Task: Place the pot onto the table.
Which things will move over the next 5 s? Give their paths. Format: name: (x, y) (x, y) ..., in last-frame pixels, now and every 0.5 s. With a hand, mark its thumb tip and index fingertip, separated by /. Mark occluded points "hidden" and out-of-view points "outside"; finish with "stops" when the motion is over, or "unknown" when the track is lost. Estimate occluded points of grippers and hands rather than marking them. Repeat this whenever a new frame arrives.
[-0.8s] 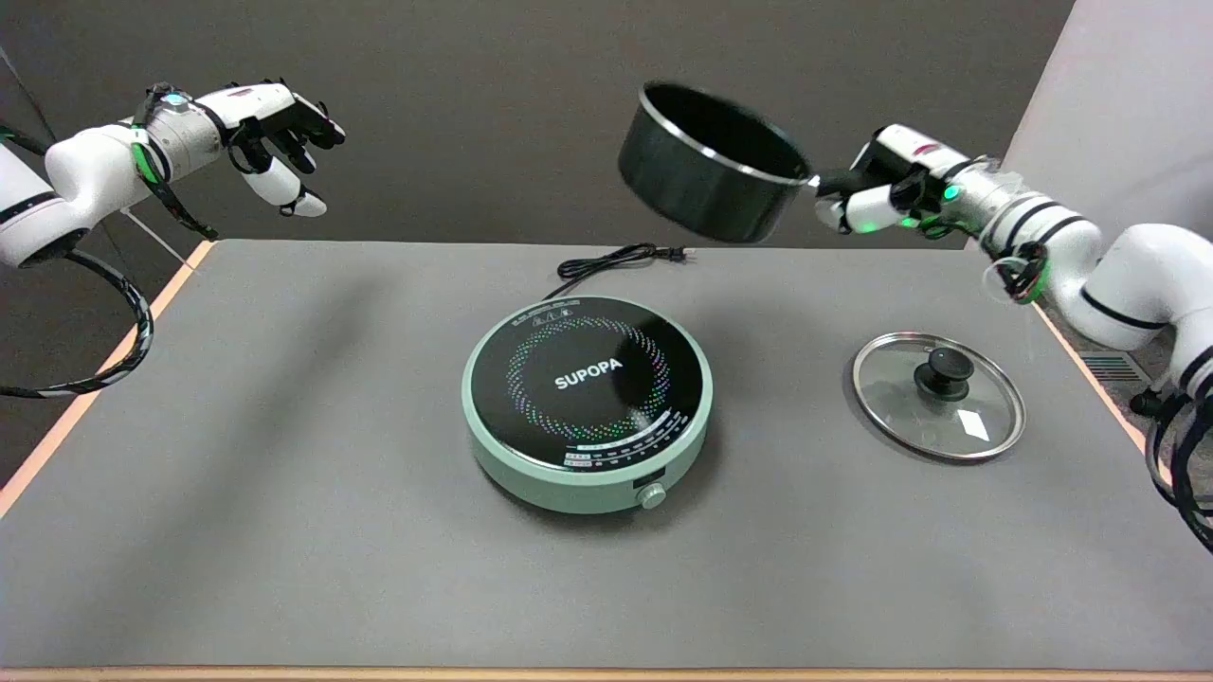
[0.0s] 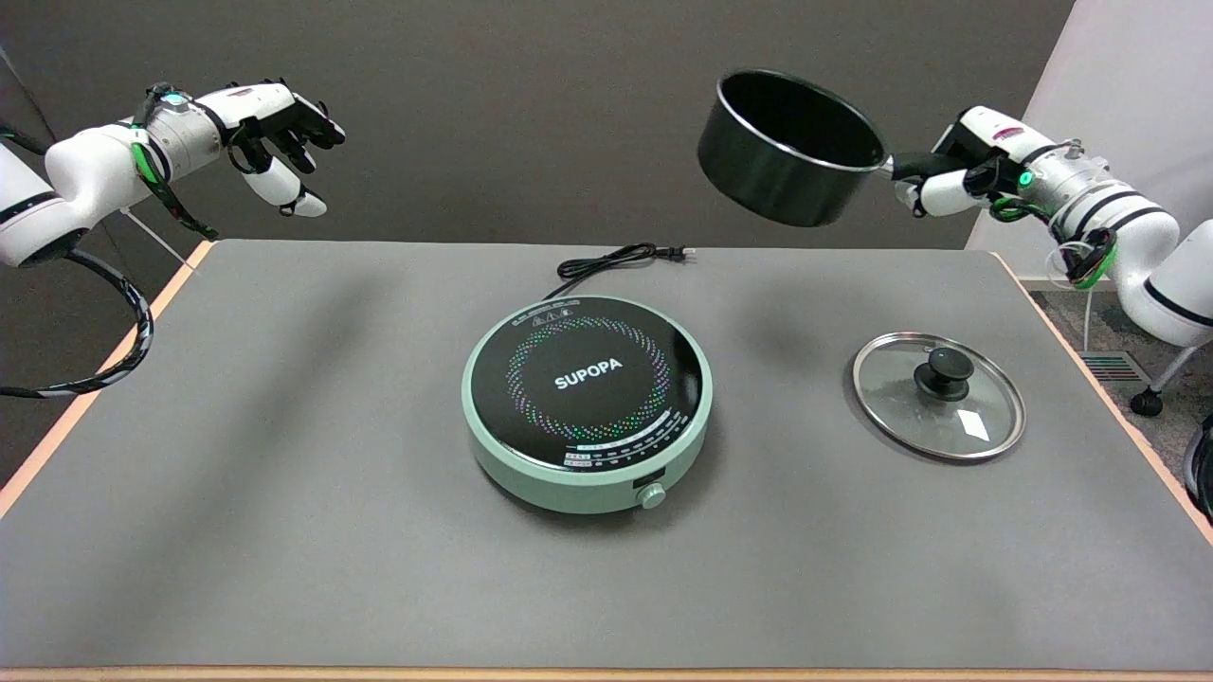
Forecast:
black saucepan: (802, 148) (827, 170) (845, 194) (836, 225) (828, 249) (817, 262) (808, 270) stops
right robot hand: (900, 191)/(933, 174) (923, 217)/(955, 197) (940, 241)/(970, 221) (931, 263)/(958, 244) (924, 281)/(951, 262) (914, 292)/(939, 271) (904, 305)/(926, 272) (896, 324)/(915, 265) (887, 343)/(904, 258) (879, 330)/(910, 203) (883, 241)/(965, 142)

